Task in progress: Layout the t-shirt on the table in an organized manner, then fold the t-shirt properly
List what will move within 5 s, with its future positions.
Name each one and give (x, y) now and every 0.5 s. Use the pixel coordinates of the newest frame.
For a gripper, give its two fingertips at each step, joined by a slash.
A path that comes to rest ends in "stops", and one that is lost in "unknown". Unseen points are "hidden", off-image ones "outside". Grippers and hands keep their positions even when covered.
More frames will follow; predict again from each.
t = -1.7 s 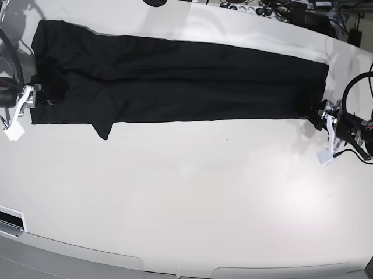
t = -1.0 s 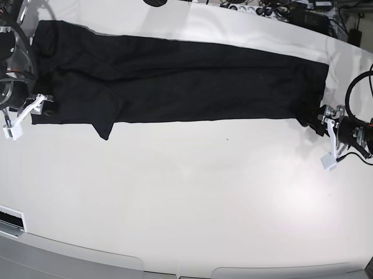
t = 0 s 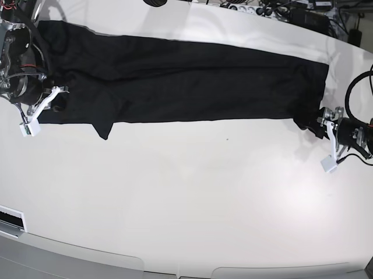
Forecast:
black t-shirt: (167, 81) (167, 81) (167, 81) (167, 81) (167, 80) (167, 80) (167, 83) (169, 84) (182, 89) (196, 94) (198, 96)
robot's left gripper: (310, 126)/(300, 119) (310, 126)/(300, 119) (310, 126)/(300, 120) (310, 127)/(299, 121) (341, 170)/(331, 169) (344, 134)/(335, 134) (339, 99)/(329, 99) (317, 89)/(307, 90) (313, 91)/(312, 91) (359, 116)/(358, 116) (331, 128)/(330, 127)
robot's right gripper: (67, 111)/(67, 111) (70, 103)/(69, 103) (84, 62)/(83, 63) (78, 47)/(78, 47) (74, 75)/(57, 87) (93, 72)/(92, 72) (95, 77)/(94, 77) (94, 77)/(94, 78) (96, 81)/(96, 81) (102, 98)/(89, 104) (108, 99)/(95, 105)

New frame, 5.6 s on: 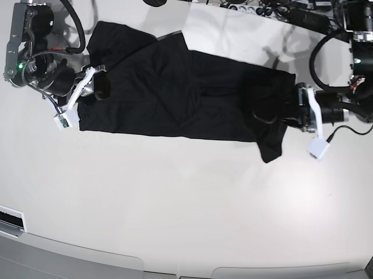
black t-shirt: (181, 94) (177, 92) (177, 92) (177, 92) (177, 92) (174, 88) (117, 87) (141, 93) (182, 98) (190, 100) (190, 100)
robot's left gripper: (265, 115)/(264, 114) (251, 109)/(244, 97) (279, 125)/(279, 125) (297, 125)/(296, 125) stops
robot's right gripper: (112, 98)/(99, 104) (107, 114)/(95, 120) (62, 96)/(43, 96) (76, 83)/(64, 78) (108, 82)/(99, 77) (117, 74)/(116, 74) (51, 94)/(50, 94) (149, 103)/(147, 105) (228, 98)/(196, 131) (208, 80)/(181, 110) (208, 68)/(185, 98)

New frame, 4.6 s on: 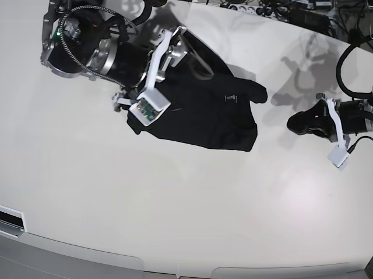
black t-shirt: (190, 100) (190, 100) (192, 97) (195, 92) (195, 92) (195, 92) (195, 95) (194, 104) (188, 115) (188, 115) (183, 108)
robot's left gripper: (295, 126)/(295, 125) (294, 126)/(294, 126) (294, 126)/(294, 126) (294, 127)/(294, 127) (293, 127)/(293, 126) (252, 78)/(252, 78) (241, 44)/(241, 44) (244, 117)/(244, 116) (251, 186)/(250, 186) (272, 178)/(272, 178) (270, 146)/(270, 146)
robot's right gripper: (213, 75)/(187, 106) (200, 67)/(177, 97) (184, 55)/(167, 79) (185, 56)/(184, 58) (186, 105)/(182, 110) (151, 148)/(150, 149) (151, 117)/(150, 117) (157, 88)/(156, 89) (133, 86)/(132, 87) (151, 88)/(151, 88) (170, 52)/(169, 52)

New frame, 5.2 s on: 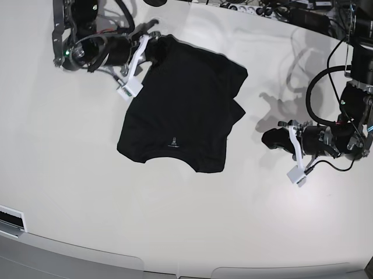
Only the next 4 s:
robot's left gripper: (270, 141)/(269, 141) (262, 95)/(261, 95) (229, 68)/(229, 68) (268, 78)/(268, 78) outside outside outside outside (243, 16)/(243, 16)
robot's right gripper: (164, 61)/(164, 61) (114, 102)/(114, 102) (114, 100)/(113, 101) (95, 93)/(94, 93) (110, 2)/(109, 2) outside outside outside outside

